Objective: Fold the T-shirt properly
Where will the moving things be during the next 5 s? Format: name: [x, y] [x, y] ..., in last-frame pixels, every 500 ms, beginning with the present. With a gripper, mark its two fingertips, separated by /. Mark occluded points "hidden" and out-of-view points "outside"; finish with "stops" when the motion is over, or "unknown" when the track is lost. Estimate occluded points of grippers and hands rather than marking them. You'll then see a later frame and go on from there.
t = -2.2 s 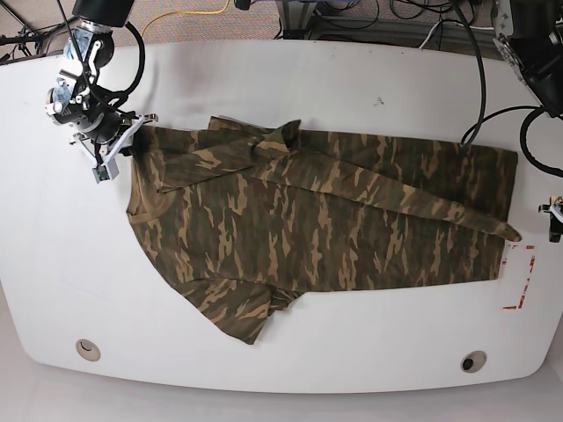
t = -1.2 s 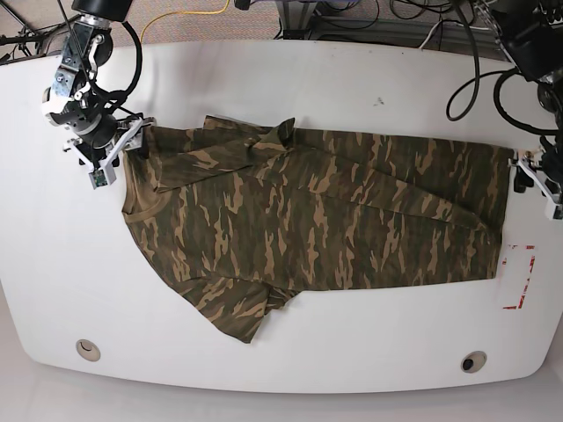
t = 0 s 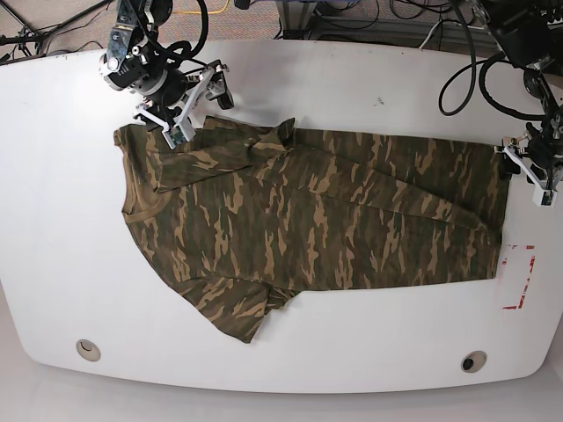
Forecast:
robot's left gripper: [528, 187]/[505, 184] [527, 181]/[504, 178] [528, 181]/[504, 178] [527, 175]/[503, 172] [527, 176]/[504, 172] [527, 176]/[504, 173] [527, 176]/[504, 172] [527, 176]/[504, 172] [527, 176]/[504, 173] [529, 170]/[505, 166] [529, 170]/[505, 166]
robot's right gripper: [228, 112]/[192, 128] [227, 117]/[198, 128] [218, 122]/[211, 124] [223, 122]/[222, 122] [233, 119]/[213, 126] [231, 127]/[214, 133] [229, 134]/[212, 138] [219, 139]/[218, 139] [222, 171]/[222, 171] [219, 213]/[219, 213] [217, 240]/[216, 240]

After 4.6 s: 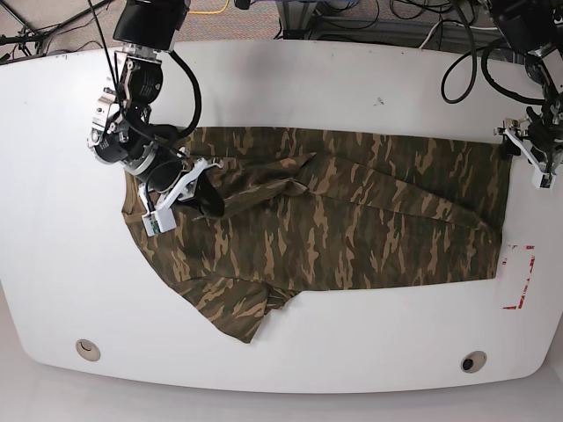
robot's left gripper: [529, 170]/[506, 166] [529, 170]/[505, 166] [529, 171]/[505, 167] [529, 171]/[505, 167] [526, 171]/[503, 167] [526, 181]/[503, 177] [524, 204]/[499, 199] [520, 201]/[495, 196] [515, 193]/[492, 190] [505, 186]/[483, 182] [496, 176]/[494, 176]
robot's right gripper: [219, 218]/[218, 218] [217, 243]/[216, 243] [215, 237]/[214, 237] [216, 217]/[213, 218] [217, 261]/[211, 261] [194, 214]/[158, 222] [146, 172]/[114, 173] [142, 147]/[110, 148] [148, 150]/[136, 151] [150, 149]/[145, 150] [147, 143]/[144, 143]

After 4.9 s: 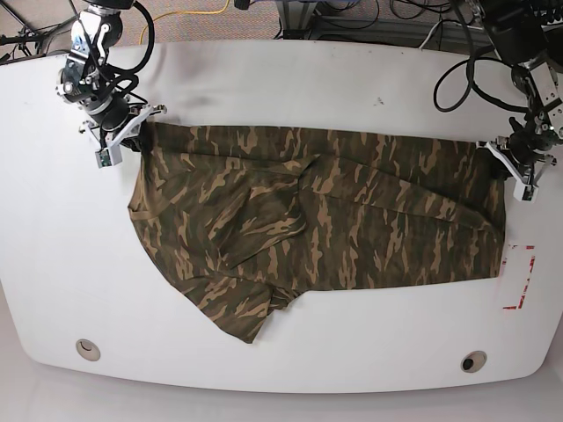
camouflage T-shirt: [306, 215] [309, 190] [312, 165] [312, 149] stops
robot's left gripper: [497, 180]/[495, 179] [501, 141]/[499, 140] [518, 118]/[515, 117] [540, 121]/[518, 113] [543, 144]/[517, 134] [558, 168]/[532, 162] [561, 172]/[535, 167] outside/[541, 164] outside/[541, 188] [546, 214]/[518, 218] [527, 214]/[500, 217]
robot's right gripper: [146, 147]/[143, 147] [138, 112]/[136, 113] [142, 87]/[139, 88] [155, 80]/[127, 87] [160, 107]/[117, 118] [166, 193]/[125, 201] [183, 232]/[151, 236] [203, 233]/[173, 238] [190, 232]/[188, 232] stops

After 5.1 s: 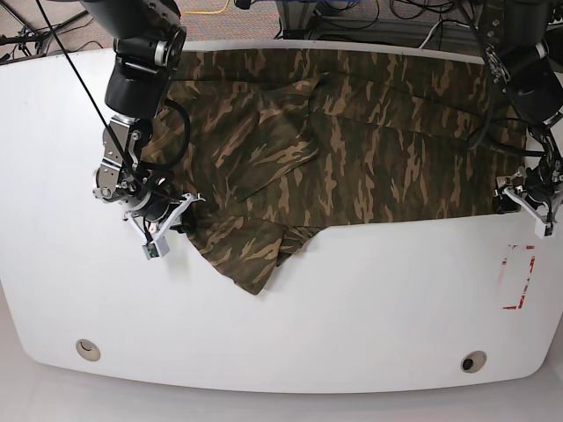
camouflage T-shirt: [311, 148] [311, 148] [315, 148] [319, 148] [323, 136] [327, 122] [327, 110] [325, 99] [324, 95] stops
robot's left gripper: [527, 214]/[500, 217] [509, 218]/[507, 218] [515, 232]/[514, 232] [513, 225]/[512, 225] [533, 222]/[532, 222] [537, 208]/[536, 208] [541, 174]/[540, 174] [537, 153]/[536, 152] [549, 158]/[523, 149] outside/[555, 181] [538, 140]/[535, 140]
robot's right gripper: [190, 229]/[188, 229] [190, 226]/[189, 227] [187, 230]/[185, 231] [174, 225]/[172, 226] [165, 189]/[162, 190] [175, 137]/[174, 138] [182, 113]/[180, 114] [176, 101]/[173, 102] [194, 101]/[155, 115] [209, 118]/[182, 130] [202, 102]/[198, 104]

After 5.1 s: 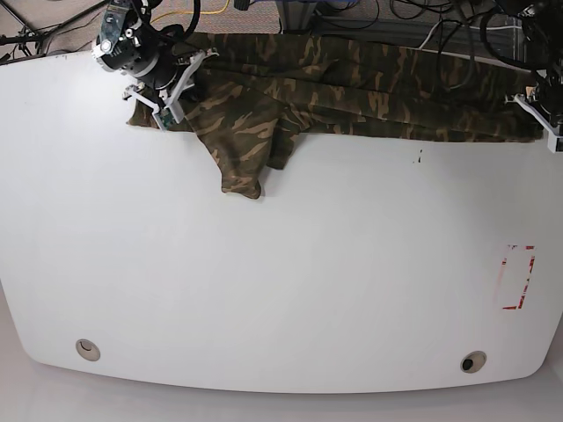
camouflage T-shirt: [324, 95] [321, 120] [310, 141] [309, 148] [312, 147] [312, 147] [312, 147] [317, 145] [321, 143] stops
robot's left gripper: [535, 132]/[531, 132] [517, 153]/[513, 153] [512, 171]/[509, 171] [521, 166]/[518, 165] [522, 165]/[518, 164] [522, 165]/[518, 164] [522, 165]/[518, 164] [522, 165]/[518, 164] [522, 162]/[518, 162] [524, 160]/[521, 159] [527, 159]/[523, 158]
robot's right gripper: [200, 99]/[195, 101] [198, 135]/[194, 136] [182, 161]/[177, 162] [198, 205]/[162, 217] [231, 231]/[193, 241] [255, 228]/[221, 234] [240, 231]/[239, 232] [216, 231]/[215, 232] [209, 191]/[208, 192] [209, 156]/[208, 157] [178, 143]/[151, 150]

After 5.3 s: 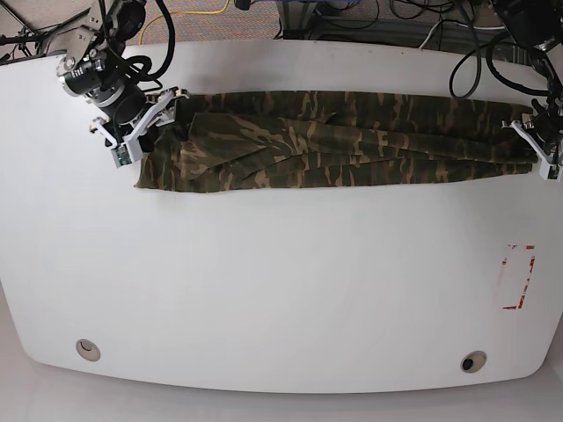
robot's left gripper: [527, 159]/[523, 158] [527, 159]/[523, 158] [527, 159]/[523, 159] [538, 167]/[528, 166] outside/[549, 178] [551, 157]/[533, 161] [536, 159]/[519, 163] [534, 160]/[522, 163] [527, 162]/[525, 163] [520, 172]/[517, 171] [461, 172]/[458, 170]
robot's right gripper: [185, 142]/[156, 150] [224, 150]/[218, 153] [204, 140]/[199, 142] [193, 140]/[188, 142] [197, 140]/[192, 141] [204, 139]/[200, 141] [204, 140]/[199, 142] [205, 140]/[200, 142] [205, 140]/[200, 142] [206, 140]/[201, 142] [210, 144]/[206, 146]

